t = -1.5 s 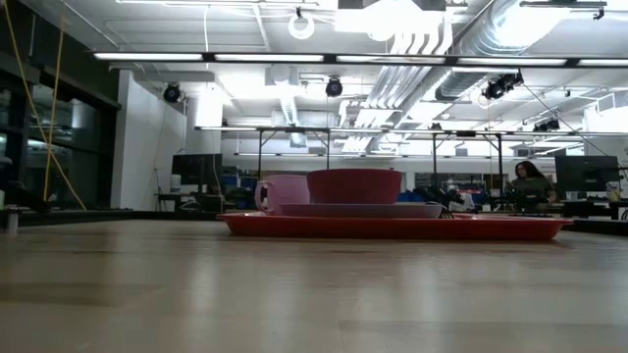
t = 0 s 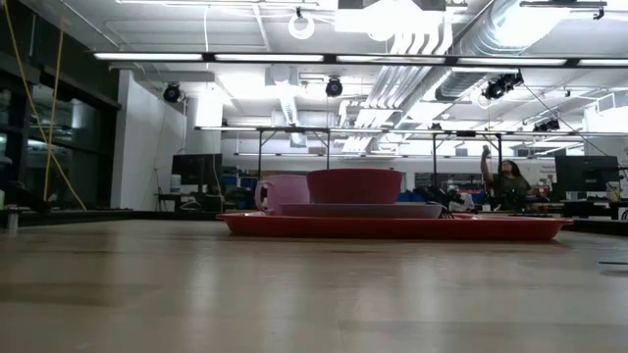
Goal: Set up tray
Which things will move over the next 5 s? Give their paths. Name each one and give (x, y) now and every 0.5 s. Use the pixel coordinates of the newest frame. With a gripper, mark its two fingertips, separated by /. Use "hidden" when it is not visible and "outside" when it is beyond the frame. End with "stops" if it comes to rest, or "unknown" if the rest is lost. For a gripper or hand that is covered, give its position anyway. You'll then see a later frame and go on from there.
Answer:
knife with pale handle: (618, 263) (613, 260) (607, 257) (597, 248) (582, 222) (571, 188) (562, 155) (548, 122) (520, 133) (496, 154) (498, 176)
robot's left gripper: outside outside outside (193, 33)/(193, 26) (163, 84)/(161, 78) (144, 116)/(142, 110) (131, 128)/(128, 122) (136, 123)/(133, 117) (149, 124)/(147, 119) (139, 130)/(136, 124) (129, 128)/(125, 122)
robot's right gripper: outside outside outside outside outside outside (626, 148)/outside (548, 123)/(552, 123) (507, 134)/(511, 135) (475, 158)/(480, 158) (483, 176)/(488, 176)

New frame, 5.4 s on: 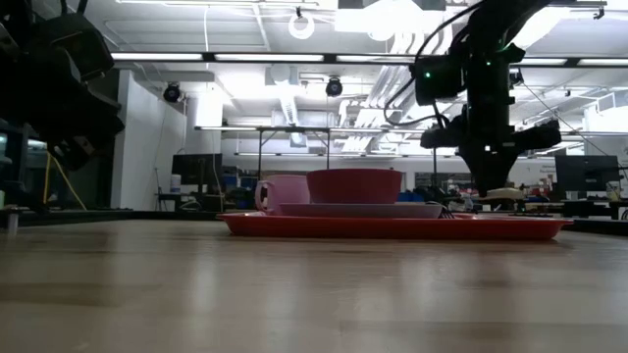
robot's left gripper: (124, 129)/(121, 124) (120, 129)/(117, 124) (120, 122)/(116, 117) (120, 121)/(117, 115) (119, 123)/(116, 117) (119, 123)/(115, 118) (120, 105)/(116, 99) (135, 96)/(133, 90) (127, 72)/(123, 67) (120, 57)/(116, 53) (116, 54)/(111, 49)
robot's right gripper: (485, 197)/(490, 197) (482, 205)/(488, 205) (488, 224)/(495, 225) (491, 228)/(500, 228) (485, 227)/(500, 229) (483, 209)/(496, 209) (476, 176)/(488, 176) (492, 131)/(501, 128) (498, 105)/(507, 102) (519, 39)/(528, 42) (533, 13)/(539, 20)

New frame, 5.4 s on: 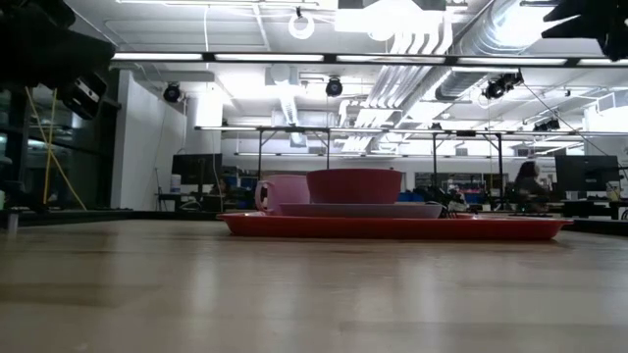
robot's left gripper: (116, 54)/(111, 49) (118, 52)/(114, 47) (119, 51)/(114, 46) (121, 39)/(117, 33) (115, 36)/(110, 31) (126, 58)/(121, 53) (131, 67)/(126, 62) stops
robot's right gripper: (536, 23)/(537, 33) (509, 46)/(508, 57) (488, 74)/(486, 85) (485, 82)/(481, 94) stops

